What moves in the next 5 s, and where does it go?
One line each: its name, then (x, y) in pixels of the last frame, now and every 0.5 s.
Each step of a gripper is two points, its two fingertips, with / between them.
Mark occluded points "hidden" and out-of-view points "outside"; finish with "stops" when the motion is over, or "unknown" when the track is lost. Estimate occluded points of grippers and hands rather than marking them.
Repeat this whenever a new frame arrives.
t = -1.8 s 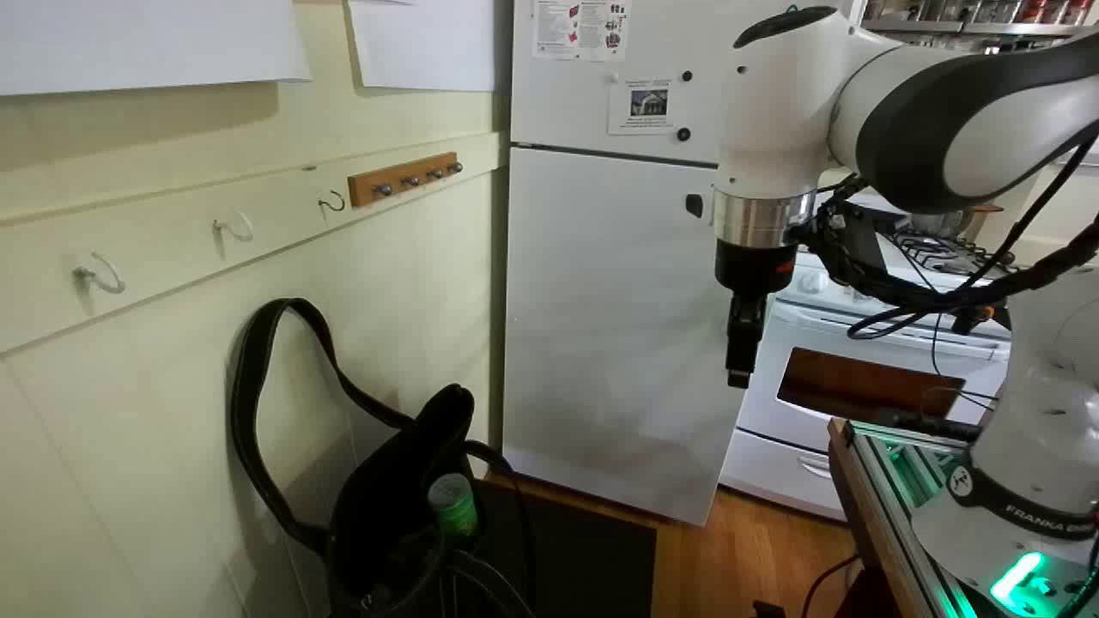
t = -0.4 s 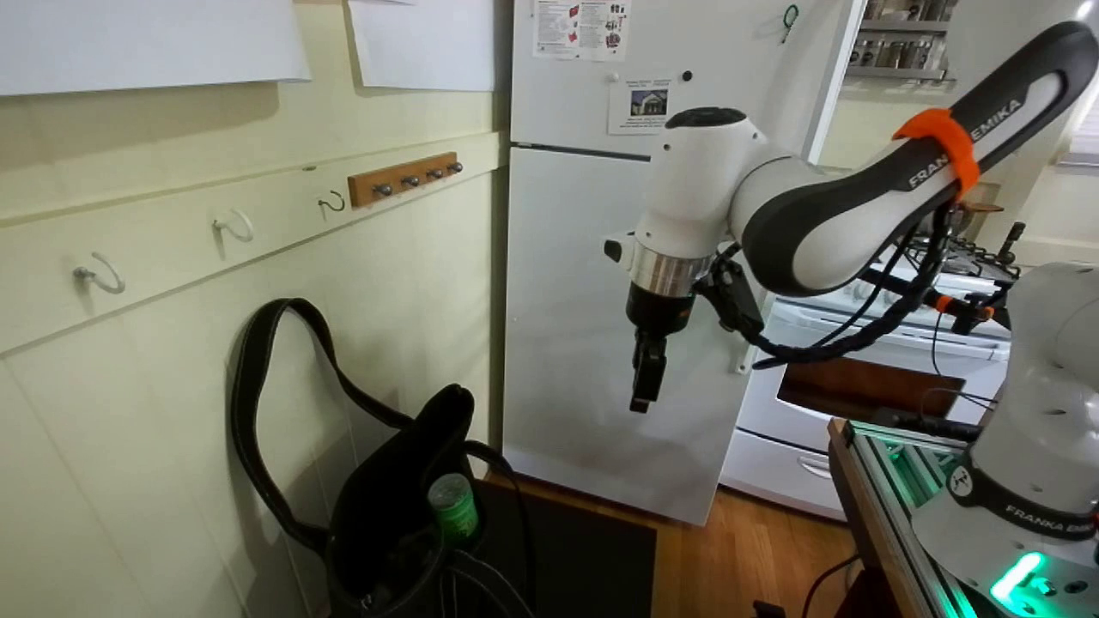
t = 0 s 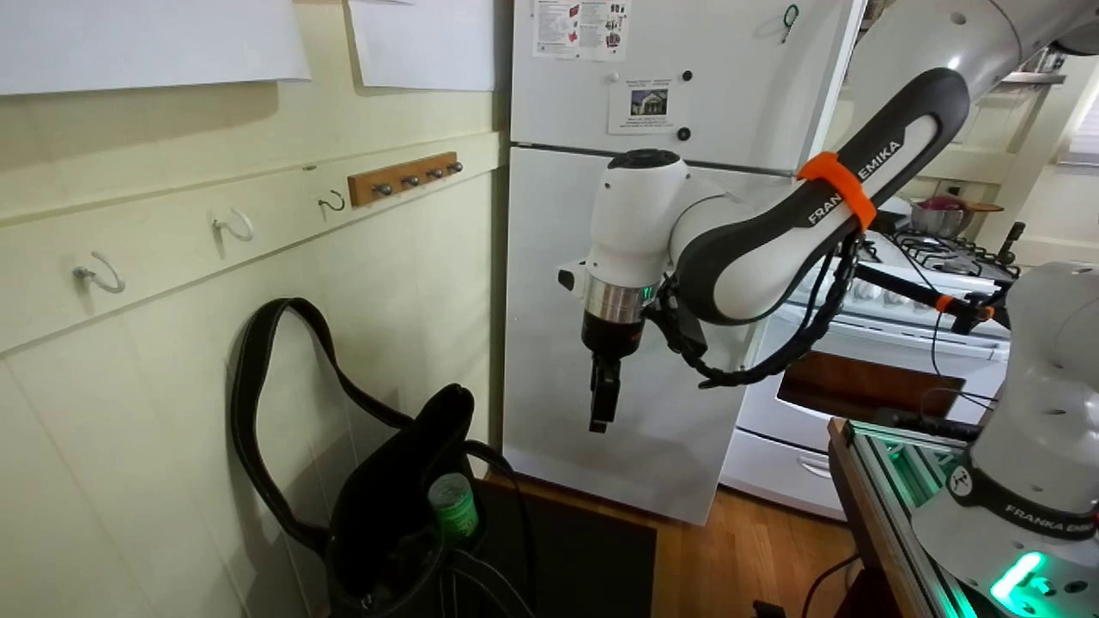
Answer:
green plastic bottle: (455, 512) (455, 512) (455, 512) (455, 512) (455, 512) (455, 512) (455, 512) (455, 513) (453, 508) (460, 496) (471, 483)
gripper: (597, 385)/(597, 428) (590, 387)/(590, 430) (570, 395)/(564, 433) (528, 420)/(528, 458) (493, 447)/(496, 486) (473, 460)/(473, 500) (459, 476)/(457, 517) (452, 483)/(448, 516) (449, 474)/(445, 505) (450, 460)/(452, 494) (458, 445)/(471, 482)

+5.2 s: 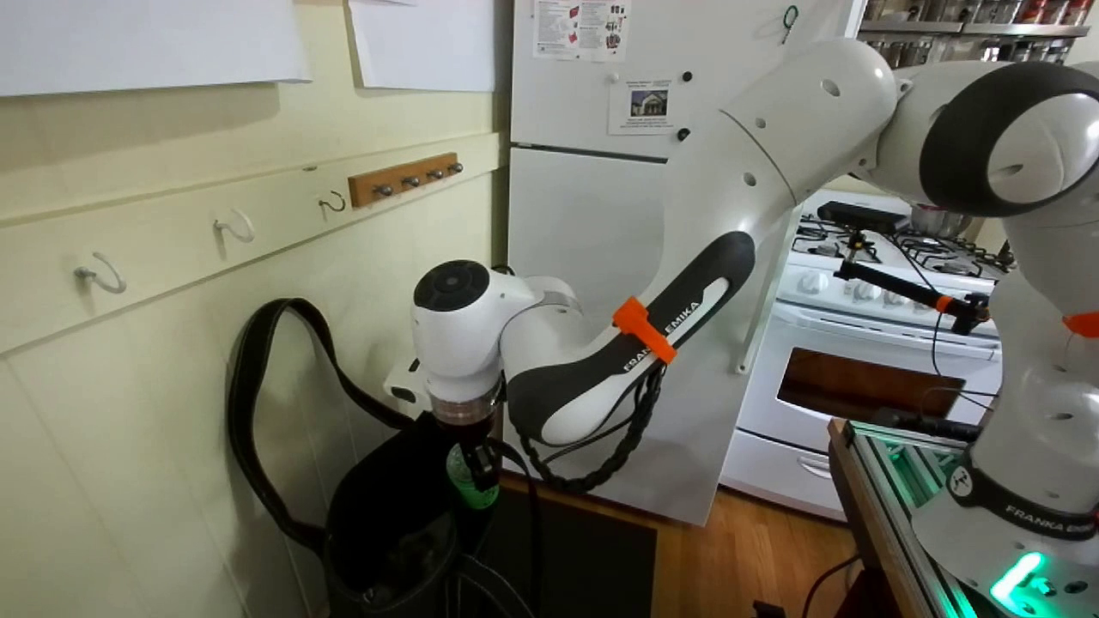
gripper: (463, 443)/(480, 480) (473, 427)/(498, 461) (460, 428)/(486, 461) (453, 431)/(477, 467) (465, 411)/(487, 449) (481, 392)/(502, 430) (492, 378)/(513, 417) (481, 366)/(502, 406) (447, 372)/(467, 412) (413, 379)/(431, 420) (418, 385)/(434, 425)

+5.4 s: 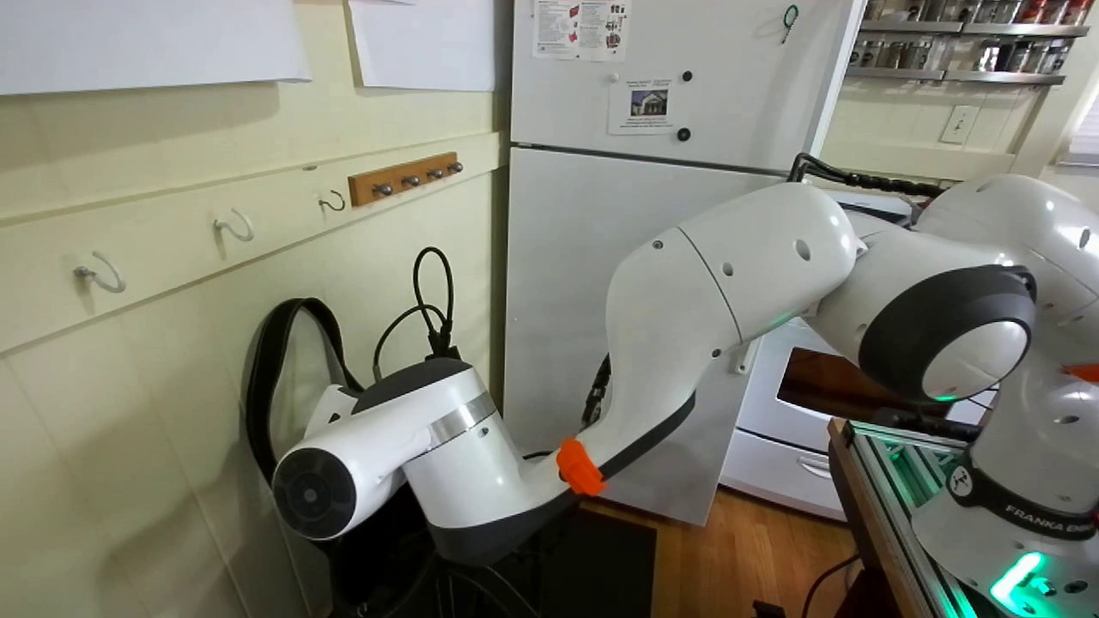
gripper: (424, 388)/(438, 428) (426, 388)/(437, 429) (436, 396)/(441, 438) (442, 406)/(446, 449) (426, 421)/(430, 464) (426, 420)/(429, 463) (430, 409)/(433, 468) (437, 403)/(438, 462) (446, 405)/(445, 466) (446, 410)/(438, 473) (442, 402)/(417, 455)

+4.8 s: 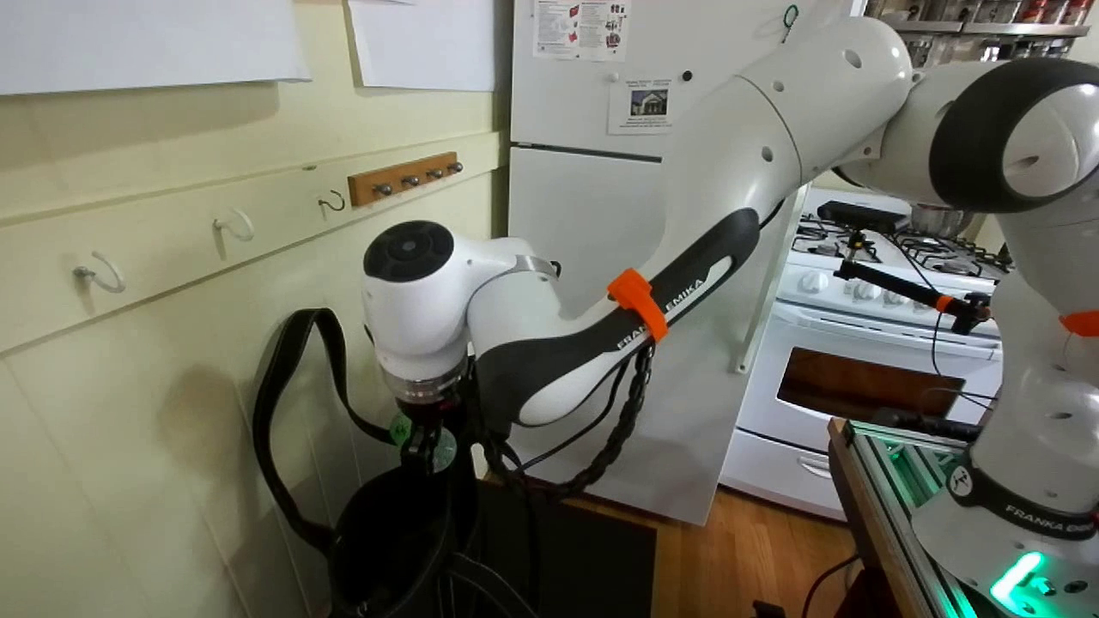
gripper: (443, 406)/(426, 464) (441, 394)/(407, 436) (451, 379)/(410, 408) (467, 372)/(427, 398) (464, 377)/(426, 402) (451, 381)/(415, 405) (437, 386)/(400, 410) (432, 396)/(395, 421) (432, 403)/(395, 429) (431, 412)/(395, 440) (427, 423)/(401, 443)

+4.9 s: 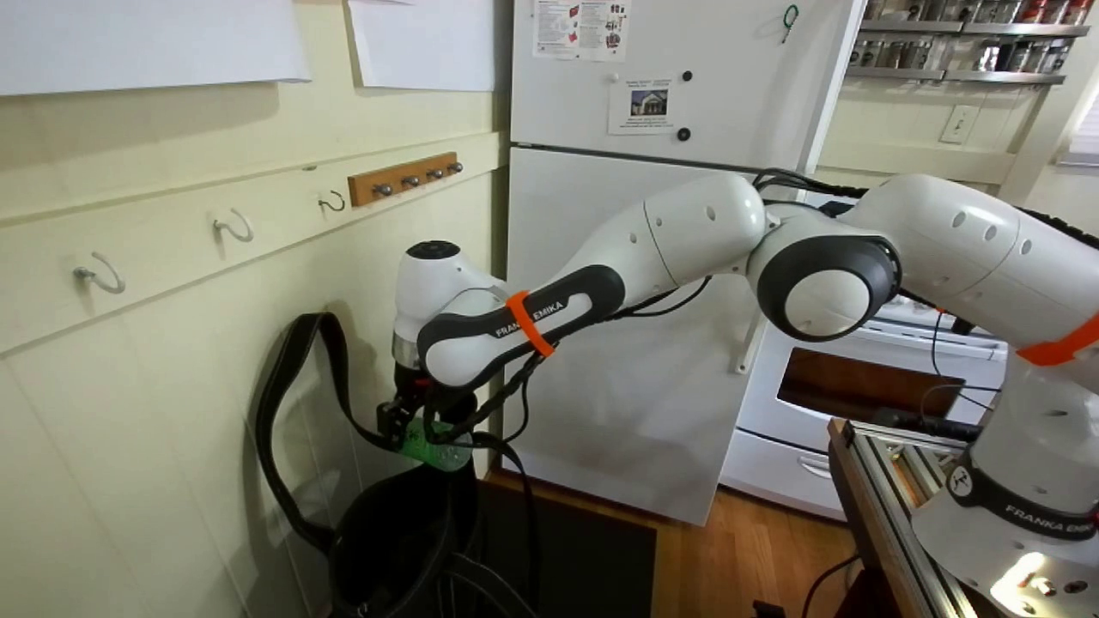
green plastic bottle: (429, 443) (426, 444) (419, 439) (424, 442) (445, 434) (511, 425) (533, 420) (534, 416) (533, 412) (529, 411) (505, 423)
gripper: (428, 421)/(400, 443) (422, 423)/(399, 442) (412, 415)/(387, 433) (418, 416)/(390, 434) (439, 402)/(410, 418) (502, 392)/(475, 406) (543, 378)/(516, 391) (536, 383)/(510, 397) (531, 383)/(506, 398) (527, 379)/(502, 393) (504, 391)/(478, 407)

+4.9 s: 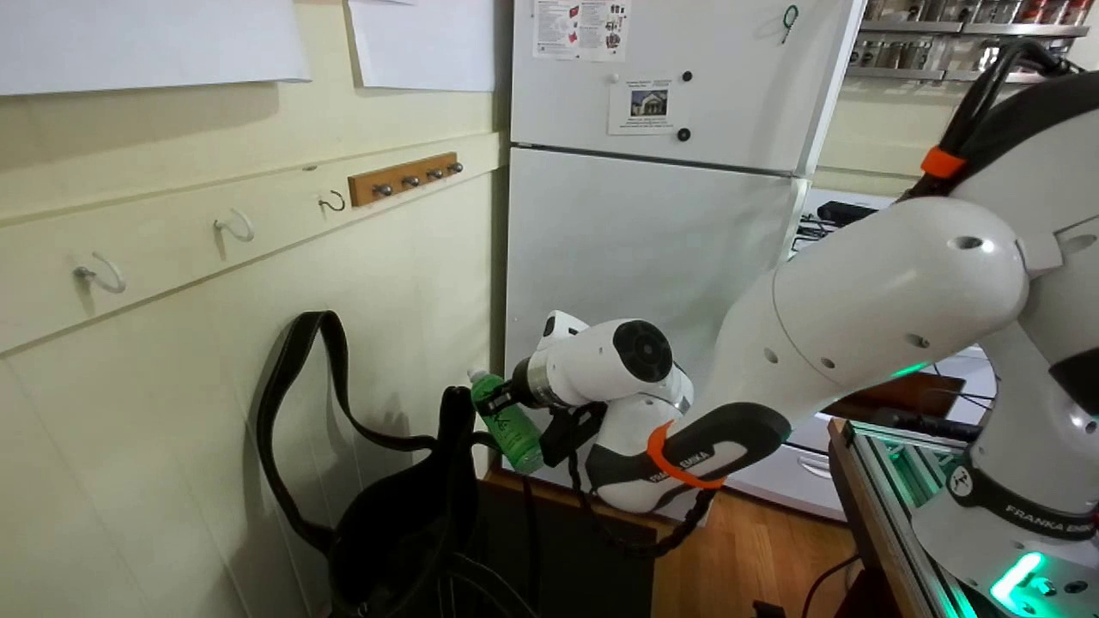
green plastic bottle: (507, 422) (497, 426) (486, 426) (474, 428) (467, 429) (466, 430) (445, 448) (449, 449) (455, 450) (468, 454) (474, 457)
gripper: (507, 389)/(481, 405) (494, 394)/(469, 411) (489, 398)/(463, 412) (474, 401)/(447, 415) (473, 399)/(445, 412) (471, 400)/(443, 412) (452, 416)/(423, 429) (456, 419)/(428, 432) (459, 419)/(432, 432) (468, 424)/(441, 438) (480, 426)/(452, 438)

